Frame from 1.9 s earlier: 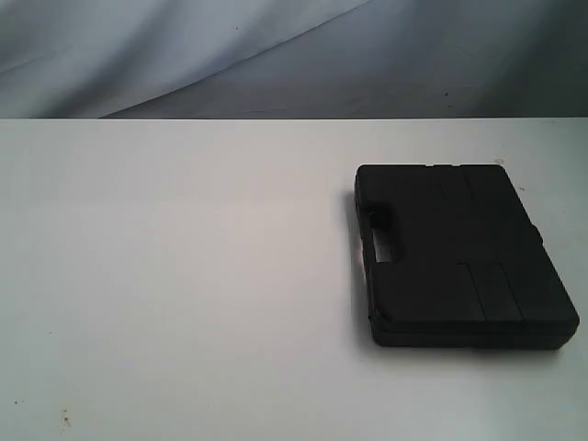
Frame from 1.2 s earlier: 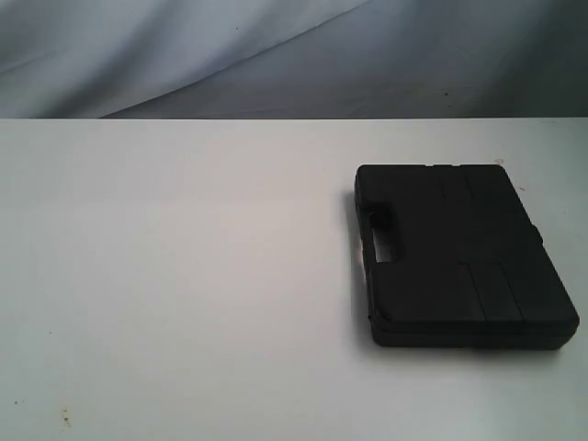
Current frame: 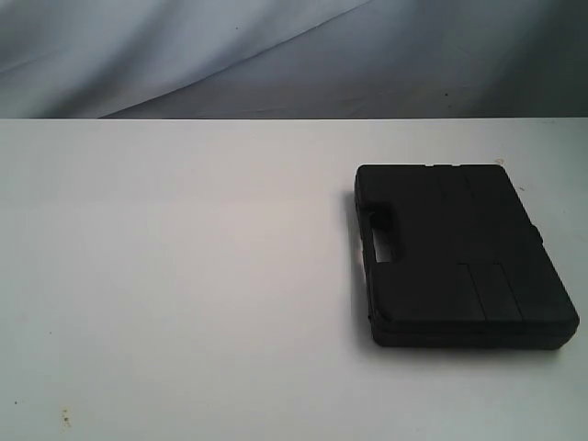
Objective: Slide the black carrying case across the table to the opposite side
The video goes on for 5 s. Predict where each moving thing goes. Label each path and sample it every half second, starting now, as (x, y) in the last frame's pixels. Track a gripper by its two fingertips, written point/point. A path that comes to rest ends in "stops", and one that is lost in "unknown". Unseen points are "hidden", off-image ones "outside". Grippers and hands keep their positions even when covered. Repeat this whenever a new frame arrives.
black carrying case: (458, 253) (458, 253) (458, 253) (458, 253) (458, 253) (458, 253) (458, 253) (458, 253) (458, 253) (458, 253) (416, 252)
robot's right gripper: outside outside (538, 133)/(538, 133) (476, 178)/(476, 178) (367, 183)/(367, 183) (358, 211)/(358, 211) (361, 217)/(383, 218) (353, 241)/(378, 242) (350, 247)/(371, 249) (350, 251)/(362, 252) (313, 246)/(325, 249)

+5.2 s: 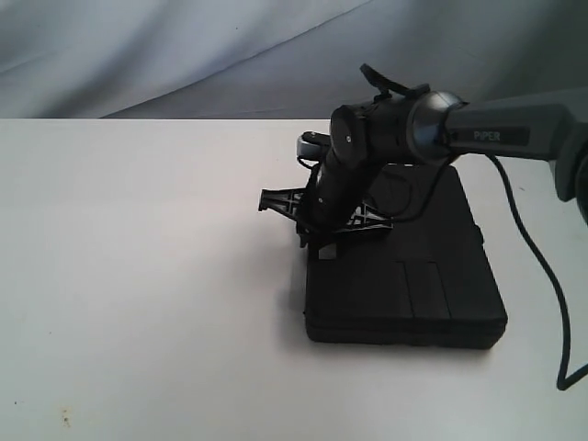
black carrying case: (400, 252) (387, 249) stops
robot's right gripper: (297, 245)/(309, 248) (282, 243)/(294, 246) (275, 245)/(293, 248) (273, 226)/(300, 231) (290, 169)/(314, 172) (350, 162)/(350, 162) (431, 181)/(431, 181) (498, 223)/(498, 223) (542, 277)/(542, 277) outside outside

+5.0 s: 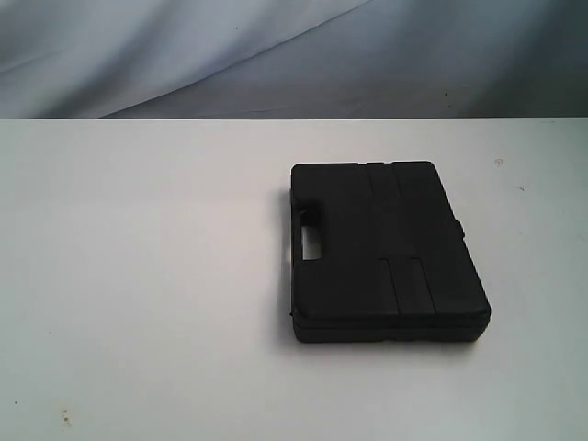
robot's left gripper: outside outside outside outside outside outside outside outside outside outside (93, 164)/(93, 164)

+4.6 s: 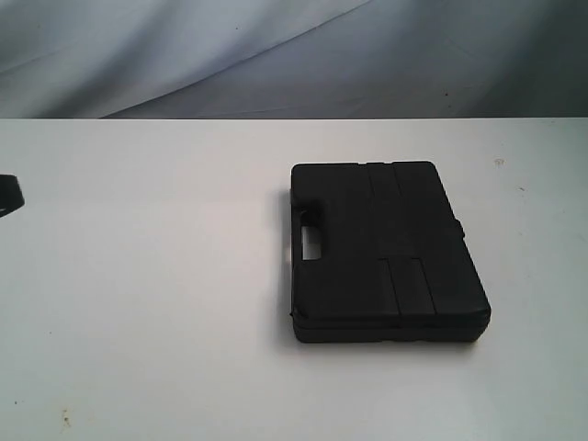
robot's left gripper: (16, 198)/(16, 198) (123, 161)/(123, 161) (296, 172)/(296, 172) (332, 189)/(332, 189) (290, 187)/(290, 187) (306, 222)/(306, 222) (309, 230)/(312, 230) (295, 224)/(325, 226) (294, 239)/(323, 241) (293, 245)/(317, 248) (295, 246)/(310, 247)

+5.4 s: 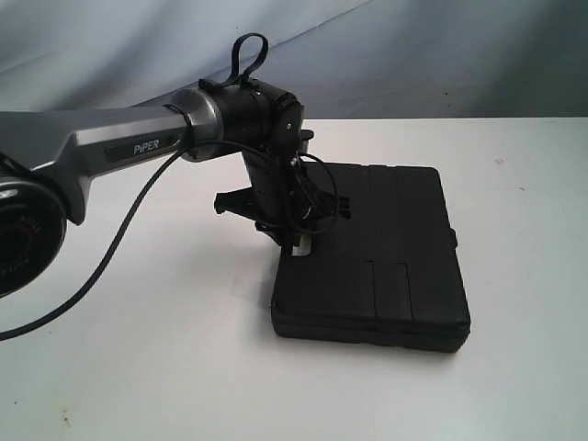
black carrying case: (369, 254) (345, 256) (276, 257) (241, 256) (199, 255) (157, 254) stops
robot's left gripper: (289, 244)/(302, 244) (266, 248)/(279, 248) (199, 254)/(212, 254) (166, 253)/(179, 253) (120, 253)/(133, 252) (87, 252)/(100, 251) (87, 252)/(100, 251) (72, 252)/(112, 251) (66, 234)/(106, 233) (48, 193)/(51, 193) (18, 218)/(18, 218)

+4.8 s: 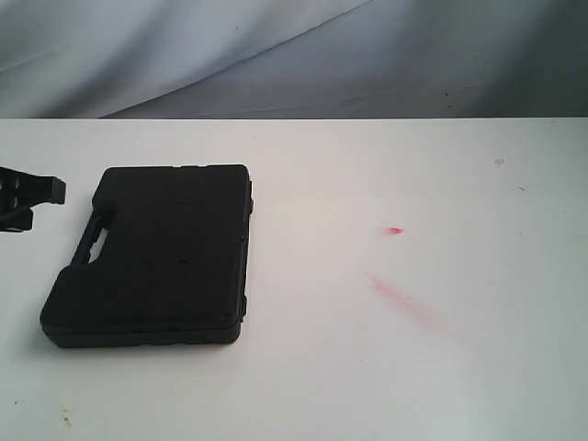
robot's left gripper: (31, 224)/(31, 224) outside outside outside outside outside outside outside stops

